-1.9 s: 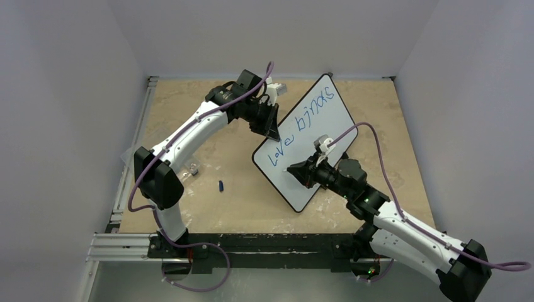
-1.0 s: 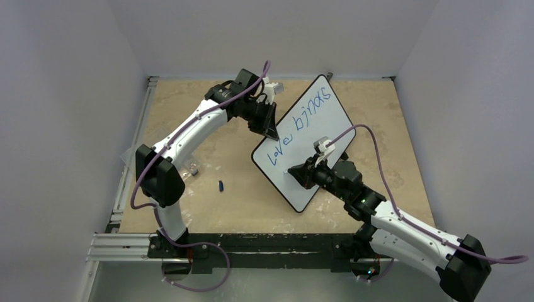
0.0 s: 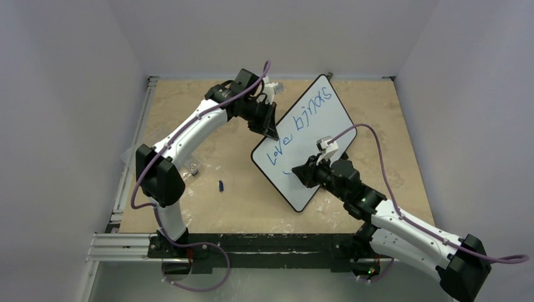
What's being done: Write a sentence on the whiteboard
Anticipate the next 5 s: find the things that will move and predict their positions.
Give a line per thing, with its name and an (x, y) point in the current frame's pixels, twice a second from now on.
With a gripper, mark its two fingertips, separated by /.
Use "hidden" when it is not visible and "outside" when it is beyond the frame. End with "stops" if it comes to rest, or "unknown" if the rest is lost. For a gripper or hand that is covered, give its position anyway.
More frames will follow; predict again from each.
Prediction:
white marker pen: (298, 170) (295, 161) (296, 163) (303, 167) (307, 162) (304, 153) (302, 151) (301, 154) (300, 156) (301, 156) (304, 155)
robot's right gripper: (294, 168)/(295, 167) (291, 158)/(293, 157) (292, 160)/(294, 160) (299, 164)/(301, 164) (305, 157)/(307, 157) (301, 148)/(303, 147) (299, 147)/(301, 146) (297, 149)/(299, 148) (296, 153)/(298, 153) (297, 153)/(298, 153) (301, 152)/(302, 152)

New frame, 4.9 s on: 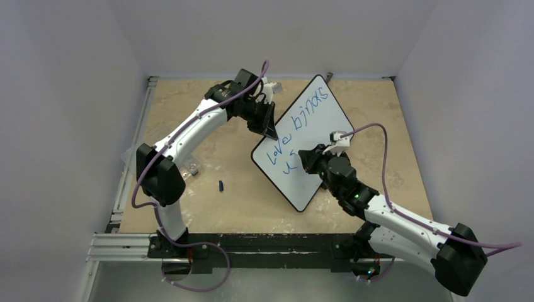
white marker pen: (304, 155) (306, 156) (308, 160) (305, 163) (308, 153) (324, 139) (320, 140) (319, 139) (316, 141) (312, 141) (310, 144)
robot's right gripper: (300, 152)/(302, 152) (303, 152)/(305, 153) (305, 158)/(307, 158) (300, 161)/(302, 161) (305, 147)/(307, 147) (322, 135)/(325, 135) (316, 134)/(318, 134) (316, 136)/(318, 135) (312, 137)/(314, 137) (308, 137)/(309, 137) (306, 141)/(308, 141)

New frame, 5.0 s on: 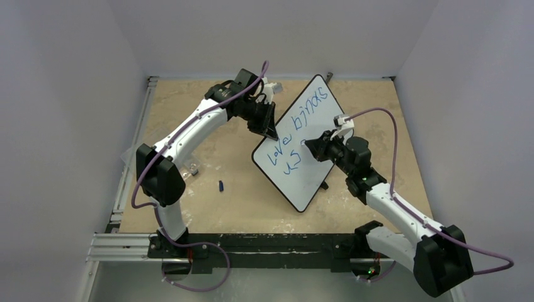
white marker pen: (310, 144) (313, 144) (313, 139) (315, 141) (317, 141) (316, 135) (313, 130) (314, 135) (316, 136) (317, 133) (318, 129)
robot's right gripper: (306, 141)/(308, 141) (309, 141)/(311, 141) (309, 136)/(311, 135) (311, 139)/(313, 138) (314, 140)/(315, 140) (313, 131)/(315, 130) (309, 125)/(311, 125) (310, 129)/(312, 129) (314, 140)/(316, 140) (316, 138)/(317, 138) (316, 127)/(317, 127)

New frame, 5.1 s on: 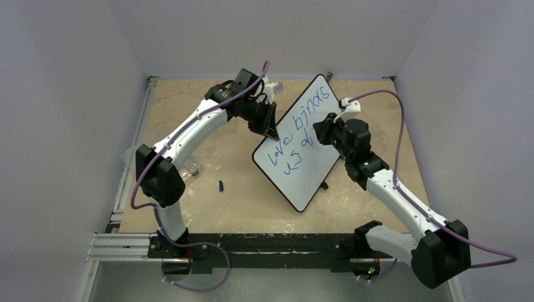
white marker pen: (318, 128) (316, 125) (317, 129) (320, 137) (321, 139) (322, 138) (323, 132) (327, 128) stops
robot's right gripper: (316, 124)/(317, 124) (314, 120)/(316, 120) (313, 122)/(315, 122) (317, 136)/(319, 136) (318, 136)/(320, 136) (320, 136)/(322, 136) (320, 129)/(322, 130) (328, 122)/(330, 122) stops

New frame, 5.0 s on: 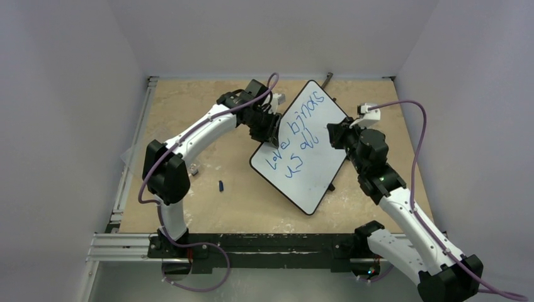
white marker pen: (331, 128) (331, 129) (332, 126) (334, 122) (332, 123) (332, 125) (331, 125) (331, 125) (330, 124) (326, 125) (309, 128)
blue marker cap: (221, 186) (221, 186) (221, 186) (221, 186) (221, 186) (221, 186) (222, 185) (225, 183) (228, 180) (227, 178) (226, 170)
robot's left gripper: (270, 144)/(278, 146) (266, 139)/(279, 143) (247, 126)/(268, 132) (214, 148)/(233, 152) (207, 176)/(217, 175) (214, 181)/(220, 180) (215, 184)/(221, 183) (219, 188)/(222, 187) (227, 180)/(229, 179) (226, 176)/(228, 175) (224, 171)/(226, 171)
robot's right gripper: (330, 124)/(332, 124) (330, 125)/(332, 125) (330, 126)/(332, 126) (333, 117)/(335, 117) (332, 118)/(334, 118) (331, 120)/(333, 120) (330, 120)/(332, 120) (329, 120)/(331, 120) (329, 120)/(331, 120) (325, 121)/(327, 121) (305, 124)/(306, 124)

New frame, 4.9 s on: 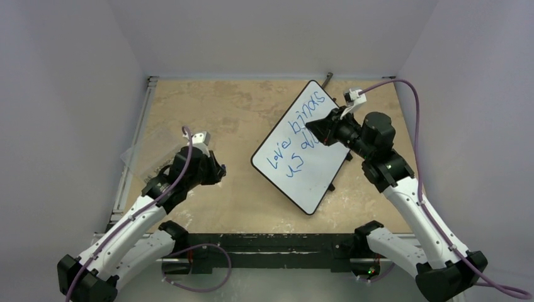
white marker pen: (311, 127) (300, 134) (295, 140) (290, 146) (287, 149) (284, 152) (281, 156) (278, 159) (275, 157) (269, 154) (264, 153)
blue marker cap: (224, 170) (236, 169) (252, 168) (268, 167) (270, 165) (270, 165) (271, 167) (271, 168) (268, 165) (262, 162) (258, 159)
robot's left gripper: (222, 171)/(224, 171) (235, 170)/(237, 171) (255, 166)/(256, 167) (266, 168)/(267, 170) (268, 167)/(269, 169) (268, 165)/(270, 167) (269, 166)/(270, 168) (269, 169)/(270, 171) (267, 166)/(268, 168) (262, 162)/(264, 164) (256, 154)/(262, 162)
robot's right gripper: (308, 123)/(310, 122) (294, 132)/(295, 131) (288, 141)/(288, 140) (285, 146)/(286, 145) (280, 151)/(281, 150) (278, 153)/(279, 152) (277, 156)/(277, 155) (273, 163)/(274, 162) (270, 161)/(271, 160) (262, 159)/(264, 159) (255, 159)/(256, 159)

